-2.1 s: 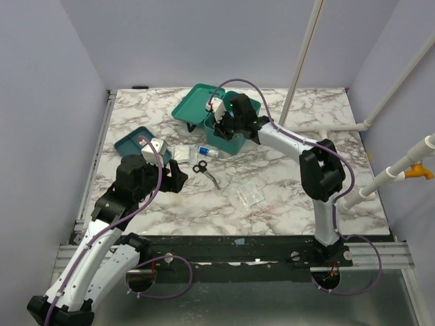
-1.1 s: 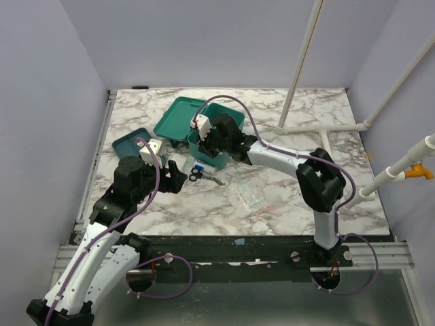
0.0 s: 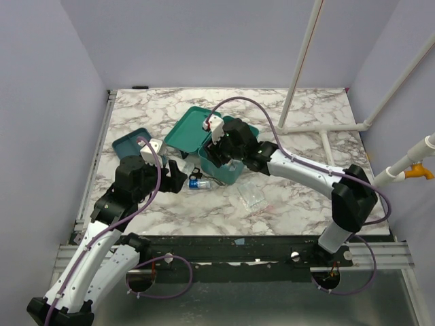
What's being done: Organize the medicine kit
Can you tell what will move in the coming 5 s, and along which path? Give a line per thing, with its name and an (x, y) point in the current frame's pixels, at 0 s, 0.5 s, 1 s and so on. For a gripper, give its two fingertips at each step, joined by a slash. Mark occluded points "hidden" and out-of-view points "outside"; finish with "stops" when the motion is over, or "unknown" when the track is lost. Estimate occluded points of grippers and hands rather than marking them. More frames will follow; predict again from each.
small white bottle with blue label: (200, 184) hidden hidden hidden hidden hidden (198, 181) (202, 178) (209, 170) (216, 162) (220, 160)
robot's left gripper: (169, 170)/(186, 175) (157, 167)/(181, 172) (145, 167)/(171, 169) stops
robot's right gripper: (207, 158)/(215, 149) (201, 175)/(205, 156) (199, 198)/(197, 180) (199, 197)/(198, 182) (197, 191)/(197, 179) (198, 185)/(198, 185) (197, 185)/(197, 185) (202, 177)/(202, 177) (215, 151)/(215, 151) (223, 151)/(223, 151) (221, 164)/(224, 160)

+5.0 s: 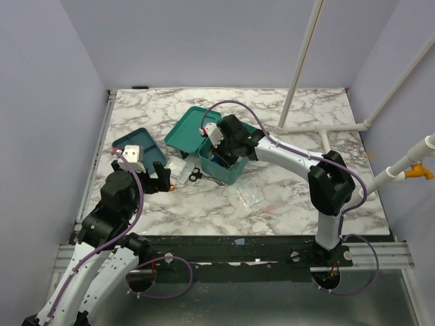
white gauze packet: (179, 169) (179, 169) (179, 169) (179, 169) (179, 169) (179, 169) hidden hidden hidden (170, 170) (174, 161)
robot's left gripper: (143, 168)/(169, 169) (143, 168)/(169, 169) (143, 168)/(169, 169) (143, 168)/(169, 169) (128, 170)/(154, 163) (111, 178)/(135, 163) (106, 182)/(129, 164) stops
robot's right gripper: (221, 164)/(224, 160) (223, 149)/(230, 141) (217, 139)/(232, 126) (196, 161)/(205, 146) (181, 176)/(188, 164) (167, 179)/(174, 168) (171, 180)/(180, 168) (174, 178)/(180, 170) (177, 173)/(177, 173) (174, 175)/(174, 175) (180, 173)/(180, 173)

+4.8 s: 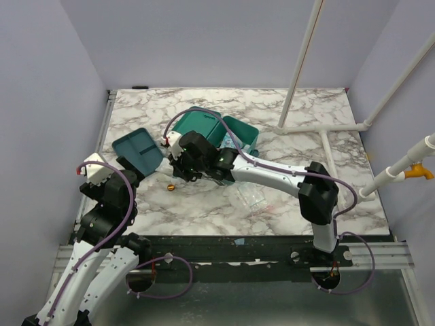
small white bottle with blue label: hidden hidden (222, 162) (227, 161) (232, 160) stops
white gauze packet: (168, 166) (181, 154) (213, 128) (219, 134) (225, 139) (229, 141) stops
robot's right gripper: (174, 174)/(174, 174) (190, 162)/(190, 162) (219, 138)/(219, 138) (230, 141)/(230, 141) (229, 144)/(229, 144) (230, 144)/(231, 143) (229, 129)/(236, 123) (217, 149)/(225, 141) (192, 183)/(199, 172) (180, 195)/(189, 184) (167, 191)/(178, 181)

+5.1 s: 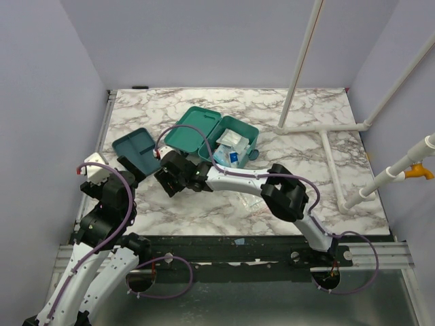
dark teal divided tray: (139, 152) (139, 152) (139, 152) (139, 152) (139, 152) (139, 152) (139, 152) (139, 152) (139, 152) (147, 162) (154, 171)
robot's right gripper: (166, 190)/(177, 180) (166, 191)/(176, 182) (167, 189)/(174, 184) (168, 188)/(172, 185) (154, 175)/(158, 172) (147, 163)/(151, 161) (150, 157)/(154, 154) (151, 159)/(154, 156) (150, 162)/(156, 157) (151, 165)/(159, 158) (161, 176)/(168, 168)

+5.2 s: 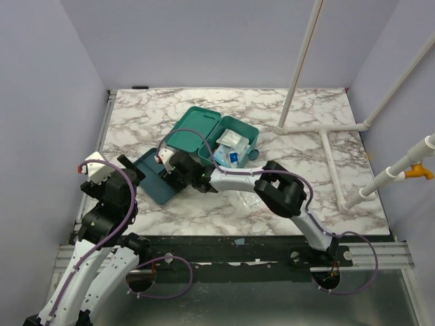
dark teal divided tray: (158, 176) (157, 196) (156, 207) stops
clear plastic zip bag: (250, 195) hidden hidden hidden hidden hidden hidden hidden hidden (223, 200) (190, 192)
robot's left gripper: (105, 182)/(129, 165) (104, 182)/(127, 165) (106, 180)/(130, 164) (119, 174)/(145, 163) (130, 170)/(156, 165) (134, 169)/(161, 165) (135, 169)/(161, 165) (135, 169)/(161, 165) (130, 170)/(157, 164) (111, 178)/(135, 163) (94, 190)/(114, 167)
robot's right gripper: (169, 186)/(176, 177) (168, 212)/(173, 200) (174, 193)/(184, 179) (208, 194)/(222, 182) (241, 198)/(257, 191) (248, 209)/(264, 205) (248, 209)/(259, 207) (249, 207)/(249, 207) (249, 209)/(249, 209) (233, 206)/(233, 206) (202, 197)/(202, 197)

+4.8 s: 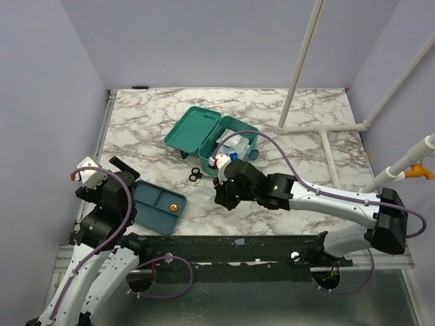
dark teal divided tray: (156, 207) (156, 207) (156, 207) (156, 207) (156, 207) (156, 207) (156, 207) (156, 207) (159, 207) (171, 207) (184, 208)
small round orange tin: (173, 208) (173, 208) (173, 208) (173, 208) (173, 208) hidden (173, 208) (173, 208) (176, 208) (191, 208) (205, 212)
clear plastic zip bag: (207, 194) (172, 190) (150, 190) (146, 190) (146, 192) (147, 194) (147, 195) (148, 195) (150, 195) (166, 194) (179, 196)
robot's left gripper: (100, 184)/(121, 164) (90, 192)/(110, 169) (83, 200)/(100, 174) (83, 200)/(100, 174) (83, 199)/(100, 174) (84, 198)/(101, 173) (84, 197)/(102, 172) (85, 196)/(103, 171) (86, 196)/(104, 171) stops
robot's right gripper: (216, 200)/(216, 200) (182, 192)/(182, 192) (158, 191)/(158, 191) (151, 196)/(151, 196) (154, 196)/(154, 196) (159, 205)/(162, 199) (159, 200)/(163, 193) (171, 200)/(171, 200) (180, 200)/(180, 200) (193, 196)/(193, 196) (210, 205)/(210, 205)

